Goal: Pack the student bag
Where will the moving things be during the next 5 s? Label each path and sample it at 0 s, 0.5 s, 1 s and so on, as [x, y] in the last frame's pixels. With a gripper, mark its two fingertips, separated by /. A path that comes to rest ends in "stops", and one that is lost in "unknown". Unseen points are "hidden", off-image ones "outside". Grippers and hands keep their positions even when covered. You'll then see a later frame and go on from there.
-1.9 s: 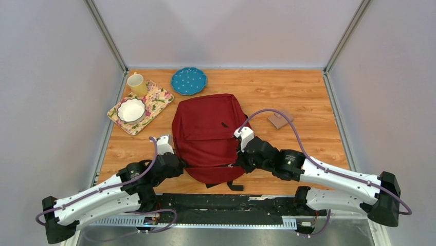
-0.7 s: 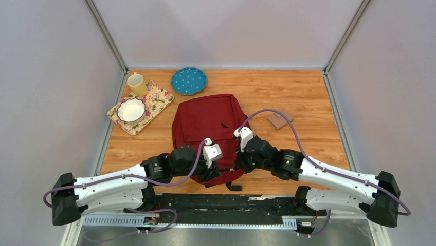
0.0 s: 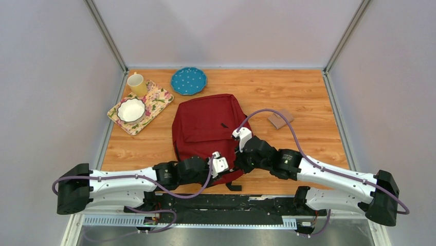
robot's left gripper: [219, 172]/[221, 177] [219, 175]/[219, 175] [214, 181]/[214, 181] [211, 175]/[214, 181] [228, 167]/[232, 178] [233, 172]/[233, 172] [232, 177]/[232, 177] [230, 182]/[230, 182] [228, 183]/[228, 183] [226, 183]/[226, 183] [223, 182]/[226, 188]
robot's right gripper: [235, 163]/[235, 163] [237, 160]/[237, 160] [246, 154]/[246, 154] [245, 155]/[245, 155] [242, 158]/[242, 158] [242, 160]/[242, 160] [247, 153]/[247, 153] [245, 145]/[245, 145] [244, 142]/[244, 142] [248, 137]/[248, 137] [246, 130]/[254, 130]

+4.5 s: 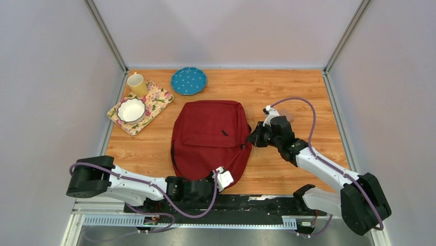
robot's left gripper: [226, 183]/[226, 183] [223, 182]/[226, 188] [213, 161]/[224, 172] [197, 151]/[210, 159] [196, 142]/[210, 148] [212, 131]/[226, 134] [219, 133]/[230, 134] [223, 132]/[227, 132] [228, 133]/[229, 133] [229, 136]/[229, 136] [229, 137]/[229, 137]
robot's right gripper: [248, 137]/[248, 137] [246, 130]/[254, 131] [250, 139]/[261, 143] [240, 152]/[252, 157] [247, 154]/[247, 154] [249, 153]/[258, 156] [249, 147]/[258, 150] [248, 148]/[257, 151] [245, 149]/[254, 152] [244, 149]/[253, 152] [236, 146]/[243, 149]

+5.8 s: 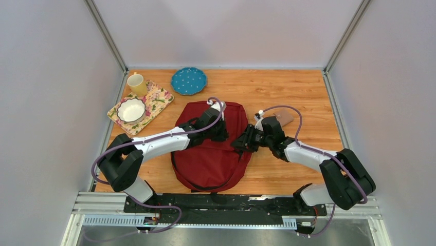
robot's left gripper: [229, 136]/[229, 136] [229, 136]/[229, 136] [229, 137]/[229, 137] [219, 133]/[219, 133] [189, 130]/[189, 130] [184, 134]/[184, 134] [180, 133]/[186, 132] [171, 131]/[185, 129] [170, 129]/[183, 127] [179, 136]/[191, 134] [183, 140]/[194, 139]
robot's right gripper: [231, 144]/[234, 146] [232, 142]/[237, 145] [231, 144]/[232, 145] [233, 143]/[233, 143] [235, 144]/[235, 144] [234, 145]/[234, 145] [233, 146]/[234, 146] [234, 146]/[239, 147] [253, 129]/[267, 135] [296, 105]/[306, 119] [287, 96]/[295, 104]

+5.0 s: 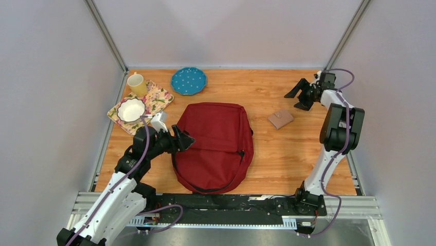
brown leather wallet: [281, 119] [274, 121] [269, 122] [268, 122] [267, 121] [266, 120] [268, 116] [266, 113] [244, 126] [232, 134] [230, 136]
robot's left gripper: [183, 140]/[194, 139] [183, 140]/[194, 139] [185, 140]/[195, 139] [185, 142]/[196, 140] [185, 142]/[196, 140] [186, 141]/[196, 140] [187, 139]/[197, 137] [198, 130]/[206, 130] [213, 123]/[216, 124] [222, 126]/[221, 130] [223, 131]/[223, 131]
robot's right gripper: [286, 96]/[295, 105] [280, 112]/[288, 120] [275, 122]/[279, 126] [274, 123]/[277, 126] [274, 122]/[276, 125] [275, 121]/[275, 121] [278, 113]/[278, 113] [276, 110]/[276, 110] [251, 124]/[251, 124] [242, 129]/[242, 129] [241, 131]/[241, 131]

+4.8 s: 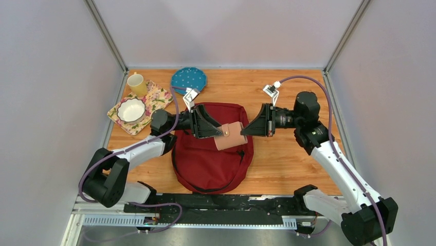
brown leather wallet: [230, 136] [229, 136] [215, 129] [218, 133] [219, 134] [220, 136] [228, 138] [241, 143] [244, 143] stops
robot's left gripper: [225, 129]/[223, 132] [222, 133]/[222, 133] [207, 130]/[207, 130] [211, 132]/[211, 132] [213, 134]/[213, 134] [213, 135]/[213, 135] [209, 134]/[213, 134] [202, 120]/[210, 126] [193, 127]/[203, 137] [193, 116]/[204, 126] [193, 115]/[204, 123]
robot's right gripper: [241, 131]/[241, 131] [241, 123]/[245, 122] [239, 144]/[247, 144] [221, 141]/[228, 143] [218, 133]/[220, 134] [220, 134]/[221, 135] [226, 137]/[226, 137] [242, 142]/[242, 142] [247, 143]/[248, 143] stops

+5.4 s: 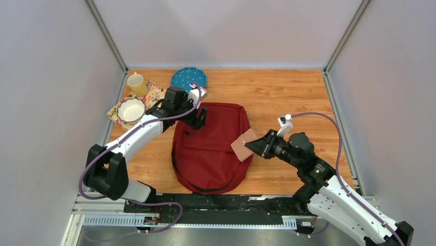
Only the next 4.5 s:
robot's left gripper: [195, 115]/[206, 123] [193, 123]/[201, 133] [195, 128]/[201, 138] [195, 116]/[202, 126] [192, 126]/[197, 137] [198, 131]/[201, 143] [202, 131]/[206, 143] [199, 106]/[206, 118] [198, 119]/[202, 131] [200, 130]/[202, 140]

